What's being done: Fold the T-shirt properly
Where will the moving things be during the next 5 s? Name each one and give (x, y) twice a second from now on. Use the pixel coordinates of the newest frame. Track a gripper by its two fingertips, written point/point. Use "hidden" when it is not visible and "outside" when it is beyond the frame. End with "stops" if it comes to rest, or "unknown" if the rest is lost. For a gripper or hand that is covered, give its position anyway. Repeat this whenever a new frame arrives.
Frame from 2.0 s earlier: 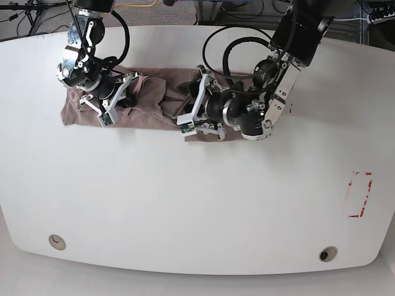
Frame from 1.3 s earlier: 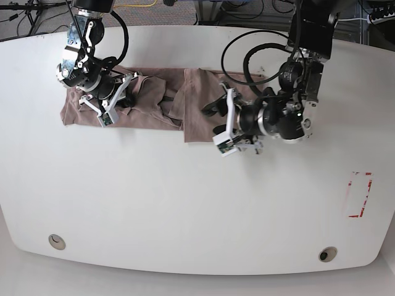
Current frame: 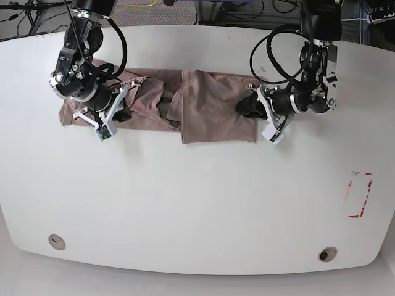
dusty pink T-shirt: (164, 102) (160, 104) (160, 104) (160, 104) (161, 104) (163, 105) (165, 107) (165, 112) (169, 119) (174, 123) (174, 124)
robot's left gripper: (243, 115)/(240, 113) (242, 118)/(239, 116) (242, 119)/(240, 117) (242, 118)/(240, 117) (244, 118)/(242, 117) (244, 118)/(242, 116) (244, 118)/(242, 116) (237, 122)/(234, 120) (220, 124)/(217, 122) (209, 126)/(206, 124) (207, 124)/(203, 123)
robot's right gripper: (127, 120)/(124, 121) (101, 130)/(74, 129) (66, 113)/(47, 103) (59, 107)/(48, 94) (73, 108)/(62, 97) (97, 109)/(81, 102) (90, 107)/(88, 106) (88, 116)/(86, 116) (121, 129)/(118, 130) (166, 131)/(164, 133) (175, 138)/(172, 139)

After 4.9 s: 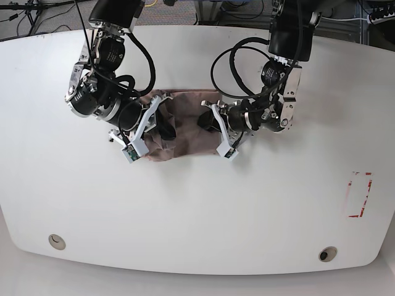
dusty pink T-shirt: (175, 124) (170, 125) (166, 126) (162, 128) (159, 129) (152, 129) (151, 129) (154, 129) (159, 128) (165, 127) (170, 127)
robot's right gripper: (172, 137)/(170, 139) (160, 144)/(158, 146) (158, 143)/(156, 144) (143, 149)/(141, 150) (140, 153)/(138, 155) (120, 155)/(118, 157) (117, 155)/(115, 157) (130, 153)/(128, 155) (152, 150)/(150, 152) (176, 142)/(174, 144) (194, 134)/(166, 156)

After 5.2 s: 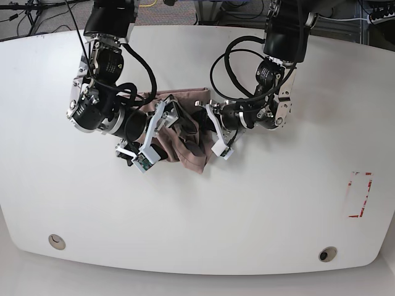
dusty pink T-shirt: (172, 128) (173, 127) (181, 128) (184, 128) (184, 128) (184, 128) (184, 128) (175, 127) (169, 128) (176, 128) (180, 131)
robot's left gripper: (199, 123)/(196, 122) (201, 127)/(190, 123) (236, 141)/(223, 135) (320, 166)/(307, 162) (340, 161)/(327, 156) (271, 136)/(258, 125) (227, 124)/(214, 111) (220, 121)/(208, 109) (217, 147)/(205, 135) (226, 173)/(214, 160) (218, 149)/(205, 134)
robot's right gripper: (191, 135)/(165, 155) (165, 140)/(142, 157) (155, 134)/(132, 149) (172, 124)/(150, 140) (185, 136)/(161, 155) (154, 158)/(139, 170) (157, 157)/(152, 160) (143, 150)/(138, 152) (123, 125)/(118, 126) (116, 126)/(111, 129) (129, 141)/(124, 144)

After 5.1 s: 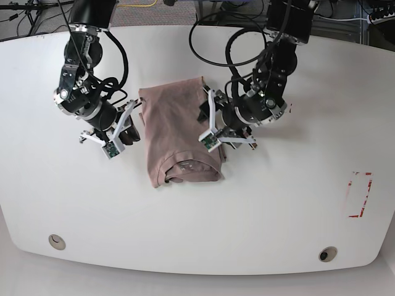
dusty pink T-shirt: (181, 132) (181, 132) (183, 130) (184, 129) (184, 129) (187, 131) (194, 135) (201, 139) (264, 136) (325, 130) (361, 123)
robot's left gripper: (211, 139)/(199, 124) (197, 122)/(184, 108) (204, 113)/(192, 100) (210, 124)/(197, 110) (204, 172)/(182, 158) (194, 168)/(169, 157) (179, 144)/(158, 131) (203, 149)/(183, 137) (260, 143)/(240, 130) (333, 138)/(314, 127) (366, 129)/(348, 119)
robot's right gripper: (136, 141)/(131, 144) (150, 148)/(145, 150) (151, 136)/(147, 138) (141, 145)/(137, 148) (118, 157)/(113, 160) (104, 158)/(99, 160) (101, 153)/(95, 156) (99, 152)/(94, 154) (99, 152)/(93, 155) (96, 150)/(90, 152) (95, 152)/(89, 154)

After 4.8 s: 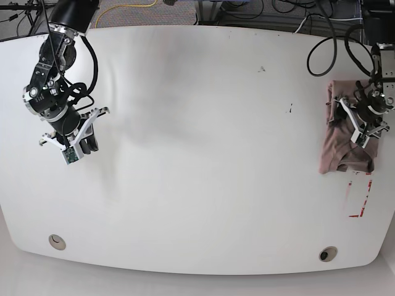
dusty pink T-shirt: (352, 126) (375, 119) (389, 113) stops
robot's left gripper: (355, 132)/(336, 123) (378, 128)/(361, 118) (394, 121)/(378, 111) outside/(380, 128) (361, 167)/(339, 153) (319, 159)/(293, 153) (277, 109)/(252, 99) (279, 63)/(254, 52) (293, 33)/(270, 23) (287, 16)/(267, 6) outside
robot's right gripper: (95, 151)/(90, 153) (95, 150)/(89, 152) (92, 145)/(87, 147) (91, 146)/(86, 149) (91, 148)/(85, 151) (100, 140)/(94, 142) (101, 100)/(96, 102) (104, 51)/(98, 53) (108, 9)/(103, 11) outside outside

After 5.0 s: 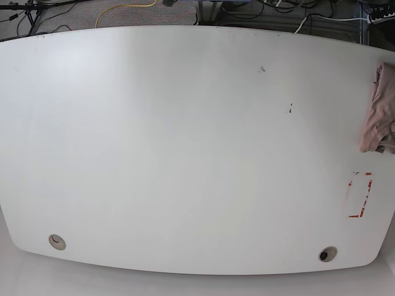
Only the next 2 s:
robot's left gripper: outside outside outside (270, 9)/(254, 6) (280, 8)/(264, 6)

